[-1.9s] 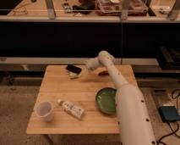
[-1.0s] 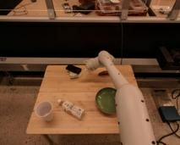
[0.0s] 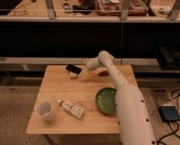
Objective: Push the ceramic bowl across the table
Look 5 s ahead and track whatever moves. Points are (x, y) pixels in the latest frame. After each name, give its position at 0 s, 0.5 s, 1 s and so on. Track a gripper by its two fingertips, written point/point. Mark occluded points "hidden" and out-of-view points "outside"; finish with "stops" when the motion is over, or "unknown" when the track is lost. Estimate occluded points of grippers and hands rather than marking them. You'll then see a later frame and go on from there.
green ceramic bowl: (110, 101) (110, 101) (110, 101) (110, 101) (110, 101) (110, 101) (110, 101) (110, 101) (108, 101) (106, 100) (105, 100)
robot's right gripper: (79, 75)/(82, 63) (79, 75)/(82, 63) (82, 74)/(85, 61) (89, 83)/(91, 69) (92, 89)/(95, 74) (109, 96)/(111, 80) (124, 107)/(128, 90) (120, 109)/(123, 93) (117, 107)/(119, 91) (123, 104)/(124, 87) (123, 107)/(123, 90)

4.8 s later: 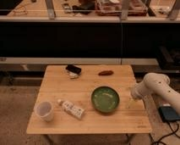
green ceramic bowl: (105, 100) (105, 100) (105, 99) (102, 98) (96, 101) (93, 102) (93, 102) (93, 102) (93, 102) (91, 102) (85, 105)
white labeled bottle: (72, 109) (72, 109) (72, 109) (72, 109) (72, 109) (72, 109) (72, 109) (72, 109) (72, 109) (72, 110) (66, 113)
robot's right gripper: (126, 106)/(126, 89) (120, 106)/(120, 90) (116, 107)/(116, 91) (112, 106)/(111, 89) (106, 107)/(105, 91) (102, 106)/(100, 90) (104, 103)/(103, 87) (114, 105)/(112, 88) (109, 106)/(108, 90) (103, 109)/(102, 92) (97, 111)/(94, 94)

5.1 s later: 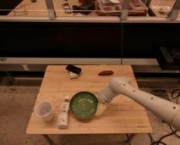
green ceramic bowl: (84, 106) (81, 104) (80, 104) (79, 105) (78, 105) (73, 105) (70, 105) (69, 106) (69, 106) (69, 106) (66, 106)
white labeled bottle: (64, 113) (61, 113) (60, 113) (60, 113) (59, 113) (55, 114) (52, 115) (52, 115) (52, 115) (52, 115) (49, 115)
translucent plastic cup: (45, 111) (45, 111) (45, 111) (45, 111) (44, 111) (41, 112) (38, 113) (37, 113) (37, 113) (37, 113) (34, 114)
robot's right gripper: (95, 112)/(93, 94) (92, 108)/(91, 91) (88, 110)/(86, 93) (92, 105)/(91, 88) (96, 112)/(93, 95) (88, 112)/(87, 95) (77, 110)/(77, 93) (70, 107)/(71, 90) (86, 103)/(86, 85) (86, 110)/(85, 92) (79, 112)/(78, 95)

